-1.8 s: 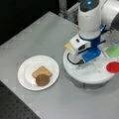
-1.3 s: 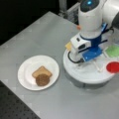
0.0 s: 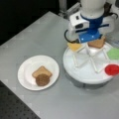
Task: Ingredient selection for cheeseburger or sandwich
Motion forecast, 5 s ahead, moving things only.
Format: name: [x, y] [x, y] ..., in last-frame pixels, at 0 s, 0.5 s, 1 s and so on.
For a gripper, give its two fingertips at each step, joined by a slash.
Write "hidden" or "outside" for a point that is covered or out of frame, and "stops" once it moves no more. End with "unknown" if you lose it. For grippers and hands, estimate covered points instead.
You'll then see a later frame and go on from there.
gripper: [82, 42]/[99, 38] [73, 36]/[90, 33] [64, 31]/[78, 30] [61, 29]/[71, 29] [60, 35]/[68, 34] [62, 35]/[69, 33] [65, 37]/[72, 34] [67, 38]/[74, 35] [69, 40]/[76, 36] [71, 41]/[77, 37] [72, 43]/[78, 39]

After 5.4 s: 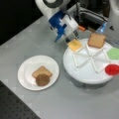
yellow cheese slice: [75, 45] [75, 45] [75, 45] [75, 45] [75, 45] [75, 44] [74, 42] [69, 40] [59, 44] [47, 49] [39, 53]
gripper: [72, 44]/[78, 40] [72, 44]/[78, 40] [72, 44]/[78, 40] [73, 44]/[79, 40] [73, 43]/[76, 41] [75, 42]/[75, 42] [74, 40]/[74, 40] [70, 36]/[71, 36] [60, 38]/[60, 37] [46, 47]/[46, 47] [38, 52]/[38, 51]

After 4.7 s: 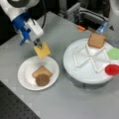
yellow cheese slice: [42, 50] [38, 55] [38, 63] [38, 67] [38, 70] [39, 72] [39, 72] [40, 72] [43, 74] [44, 75] [44, 75]
gripper: [41, 49]/[41, 48] [37, 54]/[37, 54] [37, 61]/[37, 61] [36, 65]/[36, 65] [37, 69]/[37, 69] [38, 71]/[38, 71] [38, 70]/[38, 70] [40, 70]/[40, 70] [40, 70]/[40, 70] [38, 70]/[42, 69] [36, 66]/[41, 65]

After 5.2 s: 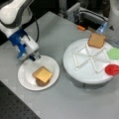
gripper: [35, 61]/[40, 59] [36, 55]/[41, 54] [47, 50]/[56, 53] [64, 41]/[75, 45] [77, 44]/[89, 50] [84, 49]/[98, 56] [83, 52]/[96, 59] [84, 53]/[95, 61] [87, 52]/[98, 60] [85, 52]/[96, 61] [84, 53]/[96, 62]

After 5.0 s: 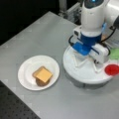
bread slice: [97, 41] hidden hidden hidden hidden hidden hidden [74, 44] [73, 44] [73, 45] [73, 45]
red tomato slice: [112, 70] [112, 70] [112, 70] [113, 66] [115, 62] [116, 58] [114, 55] [113, 52] [112, 50] [112, 50] [112, 51]
gripper: [84, 53]/[96, 62] [86, 55]/[98, 63] [85, 55]/[98, 62] [83, 56]/[98, 61] [83, 57]/[99, 60] [83, 58]/[100, 59] [85, 58]/[101, 56] [85, 59]/[100, 53] [85, 59]/[100, 53] [86, 59]/[100, 53] [86, 59]/[100, 52]

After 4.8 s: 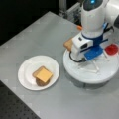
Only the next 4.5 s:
bread slice: [73, 45] hidden hidden hidden [84, 40] stops
red tomato slice: [112, 49] [113, 53] [115, 57] [116, 59] stops
gripper: [86, 59]/[100, 53] [88, 57]/[103, 51] [89, 53]/[104, 49] [89, 48]/[105, 44] [86, 43]/[102, 39] [81, 34]/[98, 31] [75, 26]/[92, 25] [72, 22]/[87, 23] [71, 21]/[83, 21] [72, 24]/[81, 23]

